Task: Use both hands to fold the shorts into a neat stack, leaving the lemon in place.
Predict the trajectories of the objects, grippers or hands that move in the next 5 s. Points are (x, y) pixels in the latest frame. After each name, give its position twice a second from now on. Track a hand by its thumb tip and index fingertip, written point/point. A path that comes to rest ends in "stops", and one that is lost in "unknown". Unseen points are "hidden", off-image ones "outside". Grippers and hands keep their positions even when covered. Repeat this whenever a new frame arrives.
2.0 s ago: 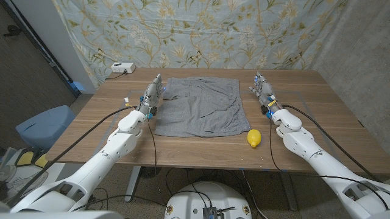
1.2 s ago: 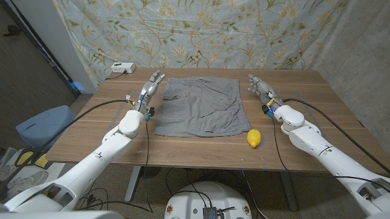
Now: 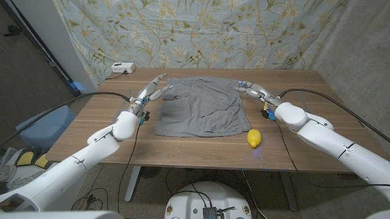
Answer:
left robot hand: (173, 86)/(166, 74) (174, 94)/(168, 80) (174, 102)/(170, 86) (174, 109)/(170, 92) (173, 117)/(171, 98) (170, 124)/(171, 105) (167, 131)/(171, 111) (164, 135)/(170, 114) (160, 128)/(167, 120) (160, 124)/(165, 119) (162, 120)/(165, 114)
right robot hand: (235, 89)/(239, 83) (233, 97)/(237, 89) (231, 105)/(234, 95) (230, 111)/(232, 100) (230, 119)/(231, 106) (232, 125)/(233, 111) (234, 131)/(233, 115) (235, 135)/(232, 118) (234, 133)/(229, 119) (234, 127)/(232, 117) (235, 125)/(232, 116)

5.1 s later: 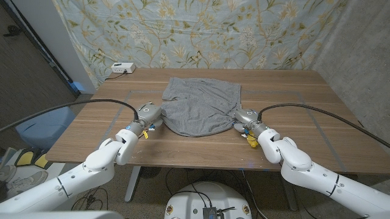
grey shorts: (200, 106) (200, 104) (199, 105) (196, 106) (194, 105) (195, 102) (198, 98) (199, 95) stops
left robot hand: (163, 119)/(165, 113) (161, 108)/(163, 102) (154, 106)/(157, 100) (148, 104)/(152, 97) (146, 95)/(151, 88) (150, 83)/(154, 77) (155, 72)/(160, 66) (160, 65)/(164, 60) (163, 64)/(166, 59) (164, 66)/(167, 59) (165, 70)/(168, 59)
right robot hand: (235, 125)/(232, 116) (238, 120)/(238, 111) (243, 117)/(243, 109) (246, 115)/(246, 107) (245, 107)/(244, 100) (243, 98)/(242, 91) (242, 90)/(241, 83) (241, 86)/(239, 78) (239, 82)/(238, 75) (237, 81)/(235, 73) (235, 83)/(234, 74)

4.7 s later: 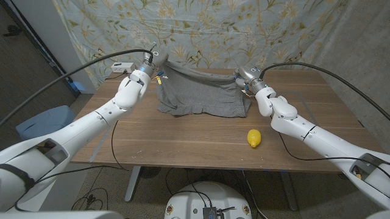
grey shorts: (201, 92) (202, 97) (204, 100) (204, 100) (204, 100) (204, 100) (204, 100) (204, 100) (203, 100) (200, 100) (196, 99)
left robot hand: (164, 66)/(168, 59) (165, 72)/(168, 60) (167, 78)/(168, 62) (172, 82)/(171, 71) (176, 87)/(174, 79) (177, 91)/(177, 83) (178, 92)/(179, 85) (179, 92)/(180, 85) (179, 92)/(180, 86) (182, 93)/(180, 88) (186, 96)/(179, 91)
right robot hand: (236, 81)/(235, 73) (234, 84)/(233, 75) (233, 87)/(232, 77) (233, 92)/(233, 83) (233, 99)/(234, 89) (233, 106)/(233, 95) (233, 113)/(232, 97) (232, 117)/(231, 99) (231, 116)/(228, 101) (230, 111)/(227, 100) (229, 106)/(227, 99)

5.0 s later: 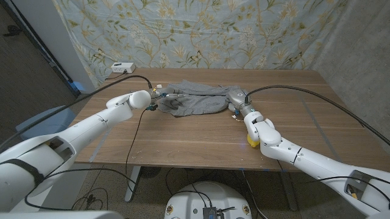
grey shorts: (196, 99) (192, 99) (187, 98) (183, 98) (180, 98) (177, 99) (173, 98) (169, 98) stops
left robot hand: (186, 96)/(179, 91) (187, 95)/(180, 91) (188, 95)/(180, 91) (188, 96)/(180, 91) (186, 96)/(179, 91) (182, 96)/(176, 91) (175, 98)/(171, 90) (169, 96)/(165, 87) (167, 92)/(162, 82) (171, 92)/(164, 82) (168, 87)/(162, 81)
right robot hand: (229, 106)/(227, 99) (222, 98)/(219, 92) (212, 90)/(209, 85) (201, 83)/(197, 76) (188, 79)/(183, 72) (174, 79)/(168, 72) (166, 82)/(157, 75) (169, 74)/(155, 67) (173, 69)/(156, 61) (178, 68)/(160, 58) (179, 67)/(162, 57)

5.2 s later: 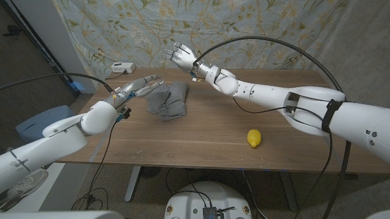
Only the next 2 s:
left robot hand: (165, 82)/(160, 77) (160, 84)/(155, 78) (155, 82)/(152, 76) (151, 75)/(153, 66) (148, 71)/(153, 60)
right robot hand: (180, 67)/(162, 56) (180, 67)/(163, 56) (177, 64)/(168, 51) (184, 58)/(183, 45) (188, 54)/(193, 41)

